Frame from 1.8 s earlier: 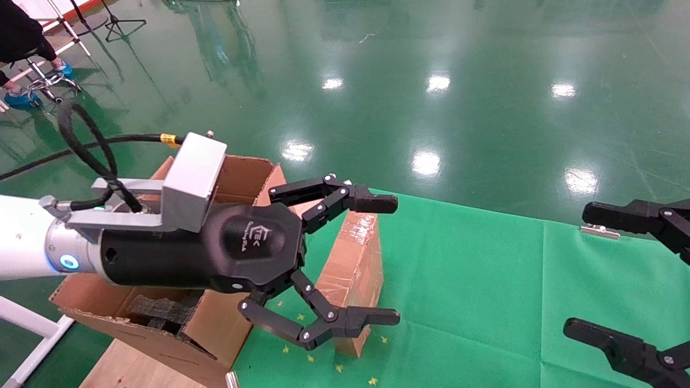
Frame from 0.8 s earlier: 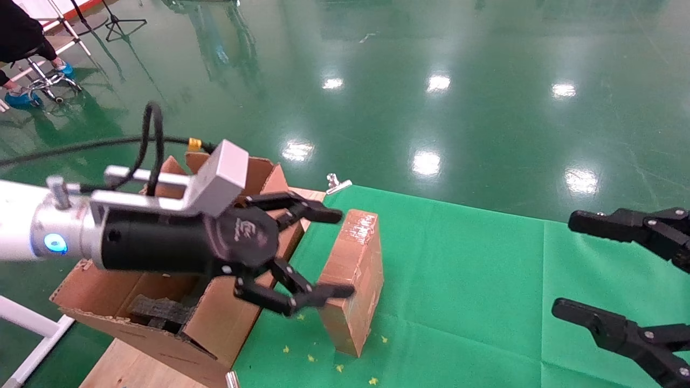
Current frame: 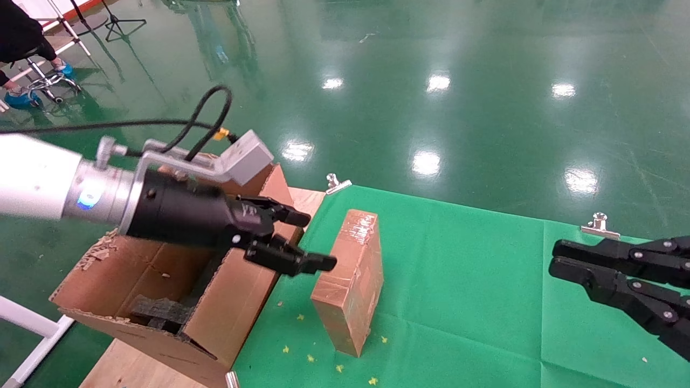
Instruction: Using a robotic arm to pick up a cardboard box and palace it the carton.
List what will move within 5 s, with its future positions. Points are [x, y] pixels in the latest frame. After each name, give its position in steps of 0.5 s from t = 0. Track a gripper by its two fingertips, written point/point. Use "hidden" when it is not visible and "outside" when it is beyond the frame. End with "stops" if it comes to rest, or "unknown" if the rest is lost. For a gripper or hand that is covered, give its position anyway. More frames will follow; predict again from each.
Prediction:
small taped cardboard box: [349, 282] [349, 282] [349, 282] [349, 282] [349, 282] [350, 283] [353, 286] [356, 288] [362, 220] [278, 113] [183, 122]
robot's left gripper: [335, 261]/[319, 222] [344, 254]/[321, 223] [365, 257]/[332, 236] [372, 269]/[337, 248] [375, 283]/[339, 259] [376, 286]/[341, 262] [372, 283]/[344, 265] [366, 280]/[353, 271] [367, 220]/[361, 217] [272, 81]/[267, 79] [146, 128]/[141, 127]
robot's right gripper: [660, 301]/[664, 279] [661, 292]/[661, 286] [661, 292]/[661, 287] [661, 292]/[661, 287] [661, 294]/[662, 285] [662, 310]/[668, 271] [676, 340]/[687, 254] outside stops

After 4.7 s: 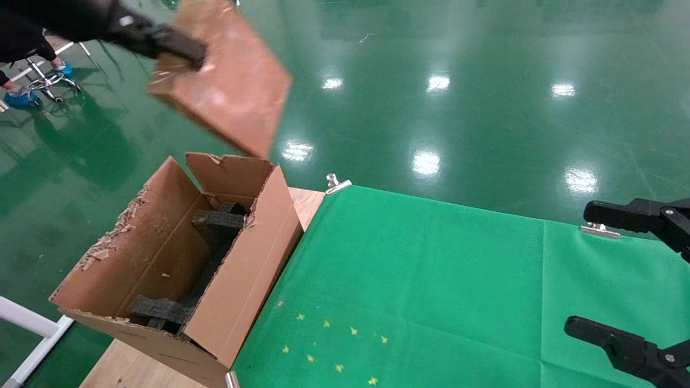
small taped cardboard box: [220, 72] [159, 154] [126, 211] [138, 229] [149, 247] [155, 252] [157, 253] [164, 259] [167, 260] [179, 272] [191, 283]
robot's left gripper: [209, 81]/[203, 79] [129, 160]/[124, 158] [120, 204]/[115, 202] [127, 226]/[122, 224] [139, 238]/[134, 236] [148, 246]/[144, 244] [153, 247]/[148, 245] [163, 255]/[159, 254] [165, 256]/[161, 255] [165, 253]/[155, 250] [173, 235]/[150, 229]

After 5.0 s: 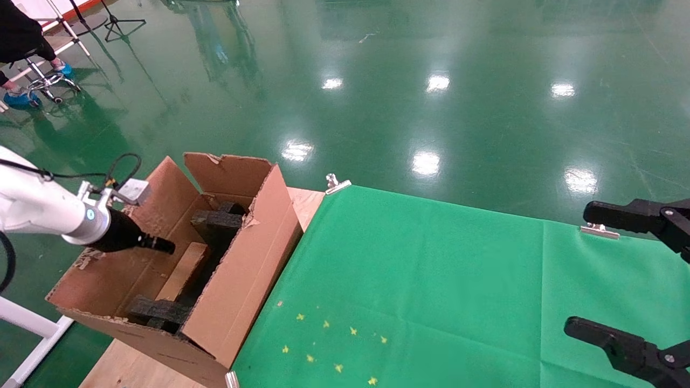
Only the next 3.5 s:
robot's left gripper: [173, 235]/[150, 229] [206, 157]/[175, 158] [239, 103]/[215, 117] [276, 113]/[253, 119] [323, 135]/[302, 126] [362, 177]/[346, 144] [388, 259]/[382, 186] [394, 325]/[396, 223]

